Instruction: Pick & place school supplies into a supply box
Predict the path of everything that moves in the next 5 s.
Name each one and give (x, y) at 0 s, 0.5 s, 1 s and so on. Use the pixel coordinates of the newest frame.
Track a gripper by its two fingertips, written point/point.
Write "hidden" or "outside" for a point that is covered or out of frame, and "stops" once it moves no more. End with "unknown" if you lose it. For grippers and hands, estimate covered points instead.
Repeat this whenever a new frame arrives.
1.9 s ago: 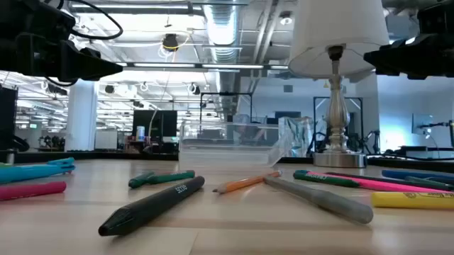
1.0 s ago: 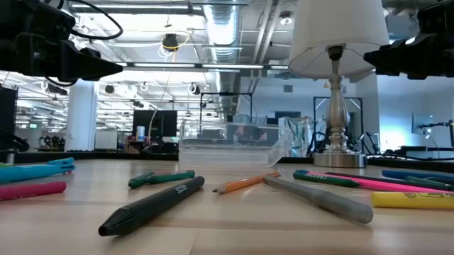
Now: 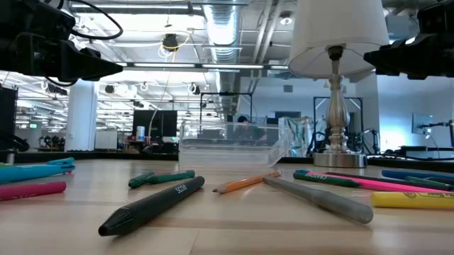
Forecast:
robot's left gripper: (122, 70)/(116, 69) (120, 69)/(114, 62) (127, 64)/(126, 50) (126, 71)/(127, 59) (116, 8)/outside outside (167, 2)/outside (106, 62)/(109, 43) (50, 83)/(60, 72) outside outside
robot's right gripper: (369, 58)/(364, 59) (369, 58)/(364, 59) (368, 51)/(363, 52) outside outside outside outside outside/(336, 2) (339, 8)/(340, 15) (334, 15)/(336, 20) (334, 16)/(336, 21)

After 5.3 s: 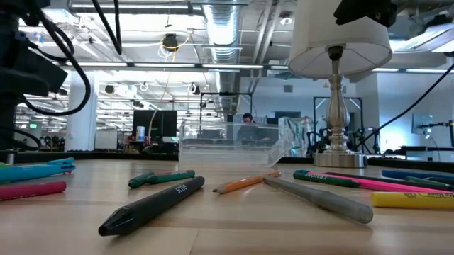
light green pen: (6, 166) (6, 166) (7, 166) (8, 166) (8, 166) (29, 153) (50, 140) (76, 130) (129, 131) (181, 131) (214, 145)
robot's left gripper: outside outside outside outside outside outside (9, 162)/(10, 162) (100, 117)/(102, 116) (187, 87)/(188, 85) (221, 112)/(221, 112) (226, 131)/(229, 129)

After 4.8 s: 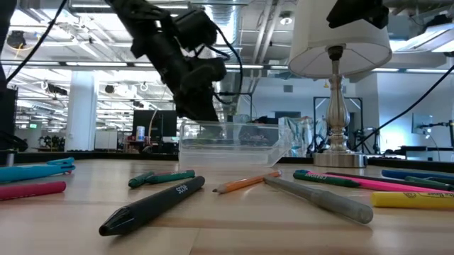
light green pen: (213, 132) (216, 164) stops
dark blue pen: (421, 176) (421, 176) (421, 176) (421, 176) (421, 176) (421, 176) (423, 176) (423, 177) (411, 162) (380, 141) (322, 110)
robot's left gripper: (220, 134)/(222, 133) (231, 117)/(234, 115) (216, 75)/(217, 71) (194, 64)/(195, 61) (195, 66)/(195, 63) (193, 67)/(194, 65) (191, 68)/(191, 66) (191, 68)/(191, 66) (191, 68)/(192, 66) (191, 69)/(191, 66) (171, 77)/(172, 75)
robot's right gripper: (329, 22)/(330, 26) (336, 27)/(338, 32) (410, 79)/(414, 84) outside (441, 143)/(451, 145) (405, 156)/(415, 157) (418, 184)/(435, 181) (423, 188)/(429, 186) (397, 171)/(404, 170) (368, 138)/(374, 140) (296, 76)/(300, 80)

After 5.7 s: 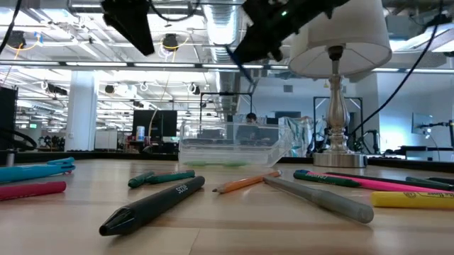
light green pen: (216, 164) (216, 164) (224, 163) (238, 164) (243, 165) (249, 166) (251, 166) (244, 165) (237, 165) stops
dark blue pen: (240, 66) (235, 99) (241, 118) (246, 143) (248, 153) (249, 162) (250, 166) (239, 164) (229, 164) stops
clear plastic supply box: (235, 145) (235, 145) (243, 150) (260, 153) (264, 154) (269, 154) (270, 154) (260, 154) (249, 154) (245, 154) (245, 154)
robot's left gripper: (149, 55)/(152, 54) (110, 28)/(115, 27) (112, 25)/(117, 23) (112, 24)/(117, 23) (113, 24)/(118, 23) (114, 22)/(120, 21) (115, 23)/(120, 22) (114, 23)/(119, 22) (114, 23)/(119, 23) (105, 30)/(109, 29) (83, 45)/(92, 40)
robot's right gripper: (231, 59)/(233, 61) (223, 92)/(225, 93) (229, 111)/(230, 112) (229, 137)/(230, 138) (227, 145)/(228, 146) (229, 131)/(233, 134) (261, 151)/(263, 153) (231, 160)/(236, 162) (218, 145)/(224, 148) (211, 122)/(215, 126) (247, 50)/(251, 55)

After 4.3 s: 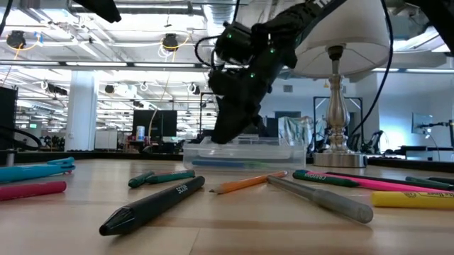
turquoise pen: (27, 171) (27, 171) (27, 171) (27, 171) (27, 171) (27, 171) (32, 171) (51, 168) (108, 149) (206, 108) (222, 108)
robot's left gripper: (114, 23)/(119, 23) (85, 39)/(92, 34) (64, 71)/(77, 71) (49, 104)/(66, 104) (38, 150)/(63, 150) (29, 181)/(57, 178) (33, 180)/(39, 180) (52, 178)/(50, 180) (128, 155)/(129, 154) (221, 107)/(222, 106) (232, 106)/(233, 106)
robot's right gripper: (213, 139)/(218, 143) (228, 73)/(233, 78) (280, 34)/(282, 40) (315, 5)/(314, 13) (336, 7)/(335, 14) (332, 9)/(331, 16) (329, 12)/(329, 18) (327, 15)/(327, 20) (327, 15)/(327, 21) (327, 14)/(328, 21) (323, 15)/(328, 23)

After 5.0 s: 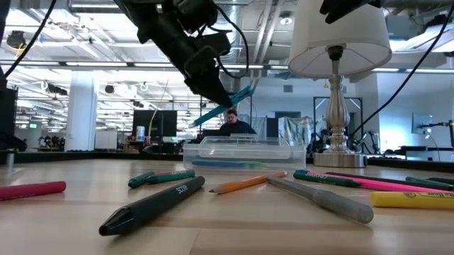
turquoise pen: (222, 108) (228, 125) (244, 154) (247, 160) stops
yellow highlighter: (420, 200) (420, 200) (420, 200) (420, 200) (420, 200) (420, 200) (420, 200) (420, 200) (417, 200) (412, 200) (411, 200)
robot's left gripper: (232, 106)/(233, 106) (239, 125)/(239, 124) (236, 126)/(238, 125) (232, 98)/(232, 92) (228, 78)/(227, 72) (228, 78)/(228, 72) stops
robot's right gripper: (323, 15)/(328, 23) (320, 16)/(326, 24) (327, 14)/(334, 24) (447, 50)/outside outside outside outside outside outside outside outside

